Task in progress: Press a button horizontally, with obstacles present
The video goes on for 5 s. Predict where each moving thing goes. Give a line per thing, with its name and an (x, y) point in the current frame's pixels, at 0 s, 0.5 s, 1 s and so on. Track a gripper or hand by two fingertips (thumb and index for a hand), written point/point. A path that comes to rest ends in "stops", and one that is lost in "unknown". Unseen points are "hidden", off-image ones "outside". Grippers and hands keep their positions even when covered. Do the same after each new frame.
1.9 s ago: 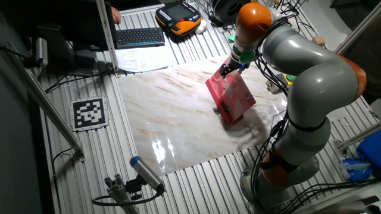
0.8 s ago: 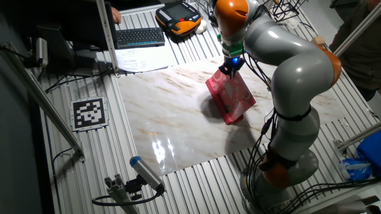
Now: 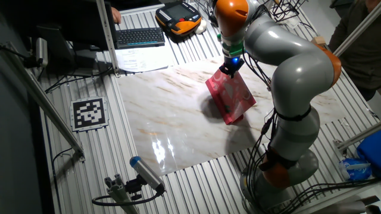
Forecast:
lower right human hand: outside outside outside outside outside outside outside outside (344, 79)/(341, 83) (335, 85)/(332, 90) (335, 86)/(332, 90)
gripper: (231, 77)/(231, 77) (230, 77)/(230, 77) (230, 77)/(230, 77) (231, 76)/(231, 76) (238, 65)/(238, 65) (245, 64)/(245, 64) (251, 68)/(251, 68) (257, 72)/(257, 72) (262, 70)/(262, 70) stops

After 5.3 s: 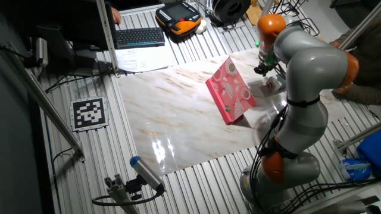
gripper: (262, 75)/(262, 75) (262, 78)/(262, 78) (262, 78)/(262, 78) (260, 79)/(260, 79) (260, 80)/(260, 80) (262, 86)/(262, 86) (264, 87)/(264, 87) (265, 87)/(265, 87) stops

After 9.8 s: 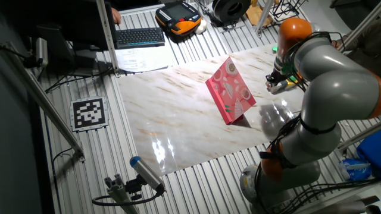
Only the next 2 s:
gripper: (273, 85)/(273, 85) (274, 82)/(274, 82) (274, 83)/(274, 83) (272, 81)/(272, 81) (265, 80)/(265, 80)

